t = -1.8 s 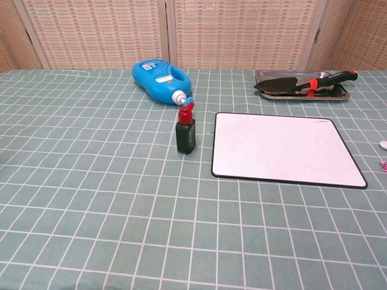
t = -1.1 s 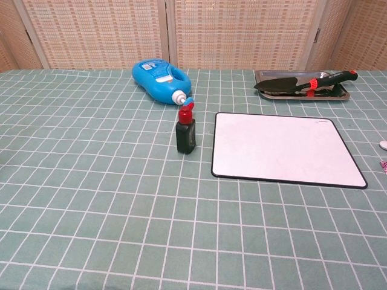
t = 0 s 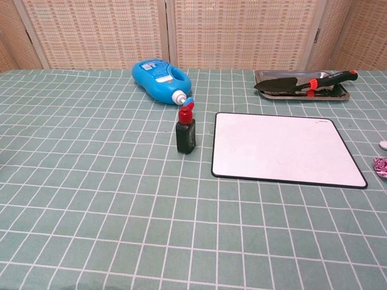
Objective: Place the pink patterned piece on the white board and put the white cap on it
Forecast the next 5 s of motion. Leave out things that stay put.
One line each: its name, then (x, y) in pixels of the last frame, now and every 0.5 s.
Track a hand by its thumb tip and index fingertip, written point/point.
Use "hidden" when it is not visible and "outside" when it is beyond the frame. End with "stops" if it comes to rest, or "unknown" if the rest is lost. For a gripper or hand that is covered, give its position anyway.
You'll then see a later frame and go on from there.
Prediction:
pink patterned card: (383, 167) (332, 137) (290, 135) (289, 141) (289, 144) stops
black and silver robot hand: outside (332, 142)/(320, 121) (298, 146)/(287, 125) (300, 147)/(288, 121) (342, 135)/(330, 108) (386, 145)/(381, 124) (386, 151)/(386, 131) outside (386, 156)/(386, 139) (386, 153)/(384, 140) (385, 152)/(382, 140)

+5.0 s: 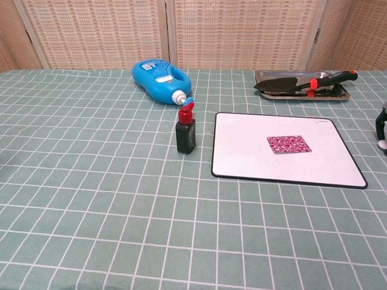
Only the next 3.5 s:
round white cap: (383, 144) (331, 132) (300, 133) (298, 138) (296, 142) stops
black and silver robot hand: (385, 152)/(382, 140) (332, 140)/(326, 126) (300, 141)/(296, 127) (300, 146)/(293, 129) (313, 141)/(295, 108) (360, 102)/(341, 57) outside outside

